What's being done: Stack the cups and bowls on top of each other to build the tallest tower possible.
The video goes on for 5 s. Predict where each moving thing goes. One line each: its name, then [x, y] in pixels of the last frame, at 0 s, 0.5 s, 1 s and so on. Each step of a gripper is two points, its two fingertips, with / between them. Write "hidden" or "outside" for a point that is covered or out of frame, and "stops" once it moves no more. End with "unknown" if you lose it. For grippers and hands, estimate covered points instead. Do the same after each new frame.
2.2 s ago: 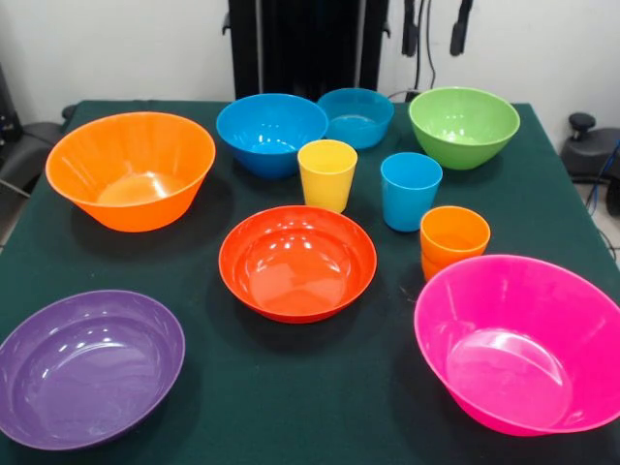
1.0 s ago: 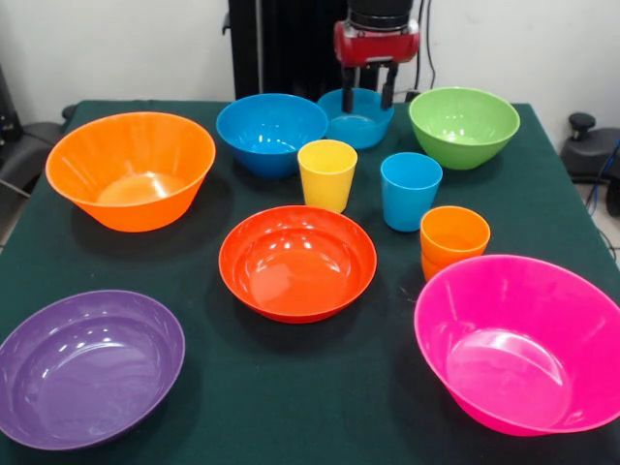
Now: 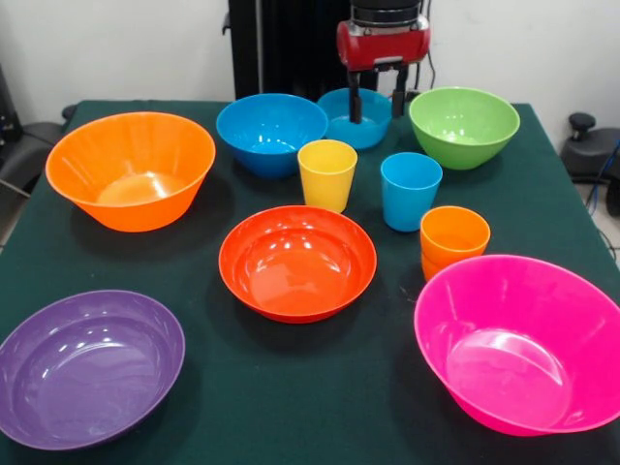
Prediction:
yellow cup: [327, 176] [327, 176] [327, 176] [327, 176] [327, 176] [327, 176] [327, 176] [327, 176] [325, 174] [316, 170] [292, 150]
gripper: [397, 116]/[367, 120] [383, 119]/[350, 124] [374, 134]/[342, 138] [374, 139]/[342, 144] [371, 143]/[340, 148] [372, 151]/[342, 157] [374, 166]/[346, 173] [375, 172]/[348, 179] [355, 176]/[352, 177] [346, 177]/[346, 177] [323, 161]/[323, 161]

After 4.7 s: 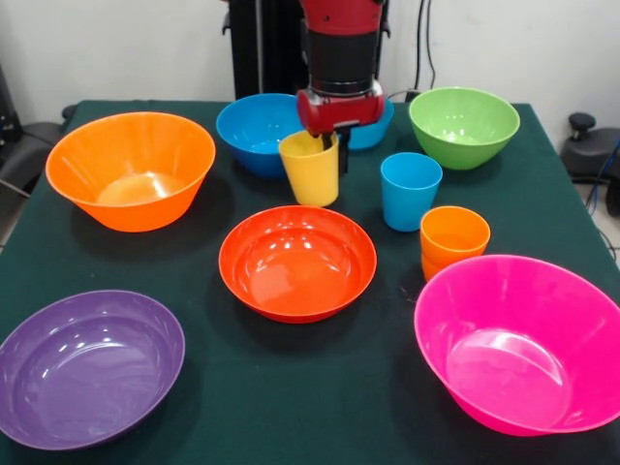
yellow cup: [311, 168] [283, 136] [263, 104] [219, 118] [174, 129] [140, 133] [128, 150] [144, 168] [152, 172] stops
gripper: [342, 175]/[342, 175] [313, 146]/[313, 146] [304, 112]/[304, 112] [277, 122]/[277, 122] [207, 143]/[207, 143] [180, 145]/[180, 145] [162, 159]/[162, 159] [177, 178]/[177, 178] [185, 181]/[185, 181] stops

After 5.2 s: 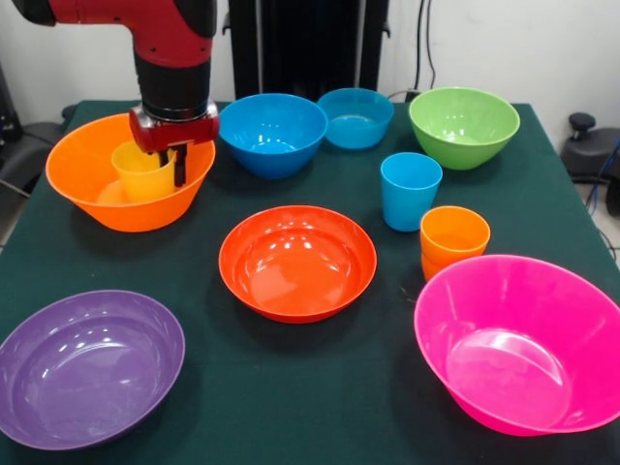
yellow cup: [145, 176] [141, 178] [141, 178] [150, 176] [153, 174] [147, 173] [133, 173] [116, 176] stops
gripper: [180, 186]/[180, 186] [174, 189]/[174, 189] [174, 190]/[174, 190] [174, 190]/[174, 190] [186, 189]/[158, 196] [179, 184]/[151, 190] [170, 179]/[142, 185] [152, 170]/[124, 175] [140, 161]/[110, 164] [136, 153]/[106, 156] [161, 131]/[129, 134]

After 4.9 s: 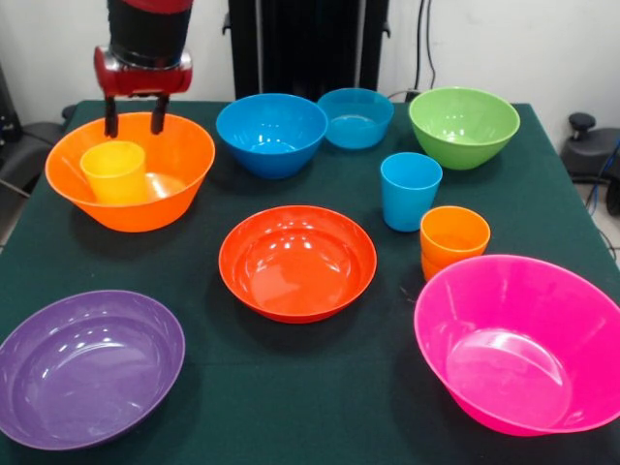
shallow red bowl: [297, 264] [297, 264] [297, 264] [297, 264] [297, 264] [297, 264] [297, 264] [300, 260] [303, 254] [304, 252] [308, 256]
gripper: [156, 134]/[124, 136] [214, 114]/[181, 120] [286, 137]/[255, 147] [363, 154]/[338, 168] [368, 167]/[346, 182] [358, 181]/[338, 197] [354, 200]/[338, 215] [352, 213]/[338, 228] stops

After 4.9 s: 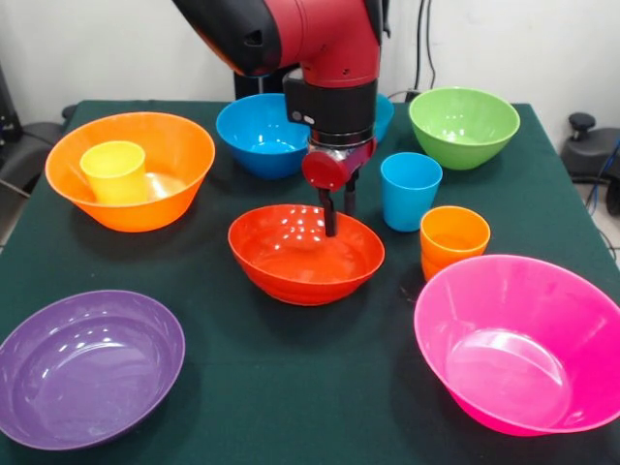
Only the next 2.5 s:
shallow red bowl: [306, 254] [314, 264] [315, 265] [314, 262] [312, 259] [298, 247]
gripper: [353, 214]/[339, 229] [348, 209]/[331, 225] [346, 209]/[329, 224] [342, 203]/[326, 219] [329, 199]/[317, 216] [339, 203]/[329, 221]

